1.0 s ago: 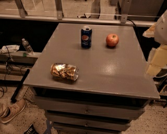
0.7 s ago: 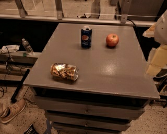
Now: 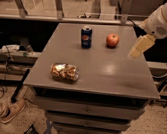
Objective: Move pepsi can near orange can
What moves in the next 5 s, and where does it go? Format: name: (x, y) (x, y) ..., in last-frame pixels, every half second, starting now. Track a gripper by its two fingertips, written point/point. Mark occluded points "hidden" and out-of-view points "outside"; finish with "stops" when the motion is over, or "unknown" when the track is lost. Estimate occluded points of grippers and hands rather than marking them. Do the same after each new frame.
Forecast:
blue pepsi can: (86, 37) (86, 37) (86, 37) (86, 37) (86, 37) (86, 37) (86, 37) (86, 37) (86, 37) (85, 37) (83, 37)
robot gripper: (130, 57)/(139, 26) (126, 55)/(136, 24) (118, 51)/(129, 20) (103, 41)/(114, 14) (94, 37)/(106, 14) (88, 38)/(100, 18) (85, 39)/(97, 19) (82, 39)/(94, 20) (79, 40)/(90, 21) (79, 39)/(87, 25) (78, 37)/(83, 29)

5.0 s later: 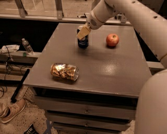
blue pepsi can: (83, 37) (83, 36) (84, 40) (83, 44) (82, 48) (81, 51) (80, 54) (78, 57) (77, 58) stops
robot gripper: (78, 37)/(83, 29) (79, 37)/(83, 29) (79, 41)/(84, 32) (79, 45)/(83, 36) (78, 49)/(82, 40) (77, 53)/(81, 43) (76, 56)/(80, 46) (74, 59)/(78, 49) (73, 60)/(77, 50) (72, 62)/(77, 49) (71, 67)/(76, 44)

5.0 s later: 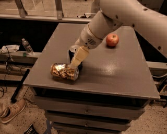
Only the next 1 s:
robot gripper: (71, 67)/(76, 44) (76, 68)/(81, 40) (87, 68)/(93, 37)

